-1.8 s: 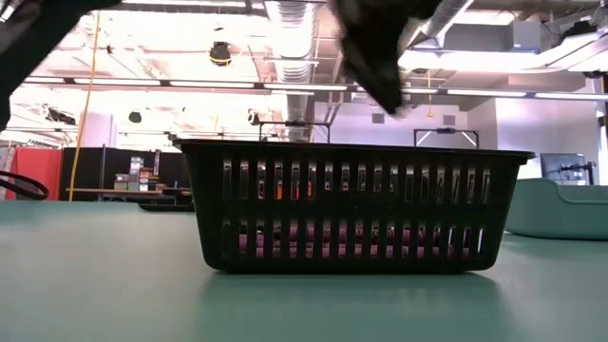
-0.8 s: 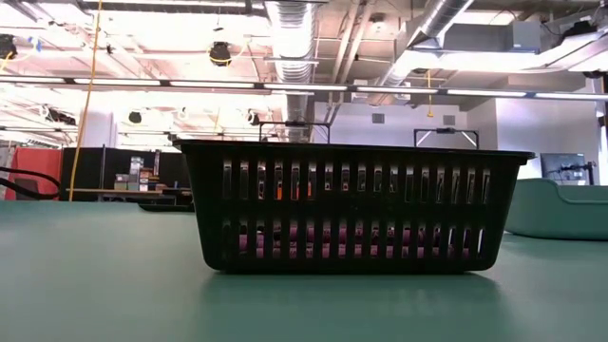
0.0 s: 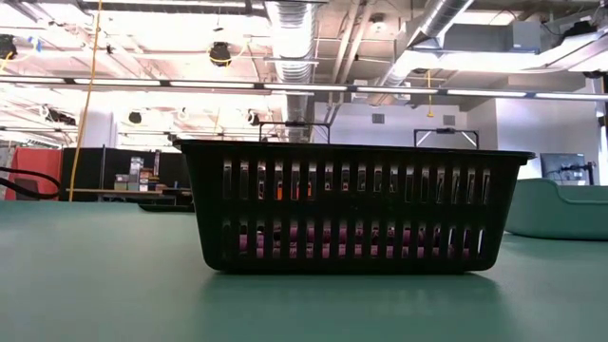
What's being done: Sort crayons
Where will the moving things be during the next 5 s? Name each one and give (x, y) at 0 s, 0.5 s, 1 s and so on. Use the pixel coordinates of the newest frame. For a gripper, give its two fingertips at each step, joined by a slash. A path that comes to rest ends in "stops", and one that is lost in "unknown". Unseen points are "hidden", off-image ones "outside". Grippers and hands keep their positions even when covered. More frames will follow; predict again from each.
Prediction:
robot's left gripper: outside outside (171, 53)/(170, 53) (305, 124)/(305, 124) (308, 178)/(309, 178) (303, 181)/(305, 181) (282, 107)/(284, 104) (227, 69)/(226, 66) (178, 69)/(176, 65) (166, 72)/(165, 68) (169, 78)/(170, 75)
robot's right gripper: outside outside outside outside outside outside (401, 36)/(400, 44) (428, 160)/(433, 162) (448, 185)/(453, 186) (467, 209)/(472, 208) (471, 224)/(475, 223)

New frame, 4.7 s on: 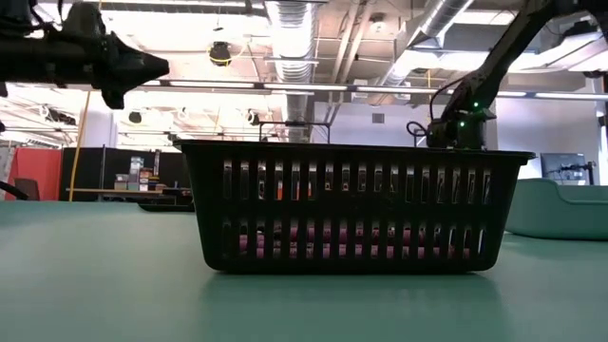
robot's left gripper: (169, 70)/(169, 66) (170, 103)/(170, 100) (168, 117)/(169, 115) stops
robot's right gripper: (468, 216)/(472, 215) (471, 225)/(474, 224) (470, 225)/(470, 225) (456, 194)/(456, 194) (355, 153)/(355, 153) (306, 171)/(306, 171) (305, 174)/(308, 175) (334, 116)/(335, 119) (501, 80)/(492, 92) (362, 112)/(362, 117) (323, 185)/(325, 187)

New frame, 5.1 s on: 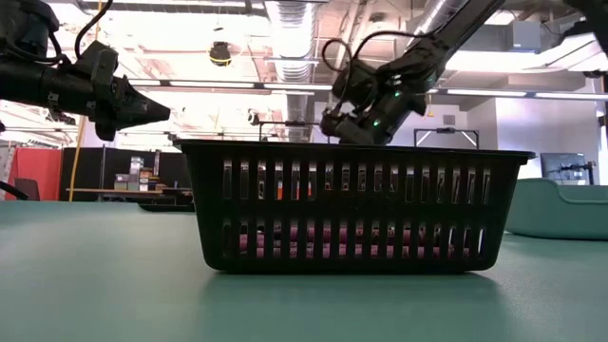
robot's right gripper: (322, 192)/(324, 194) (331, 196)/(333, 197) (387, 121)/(379, 129) (452, 73)/(441, 82) (455, 85)/(448, 92) (467, 107)/(463, 112) (475, 96)/(471, 101) stops

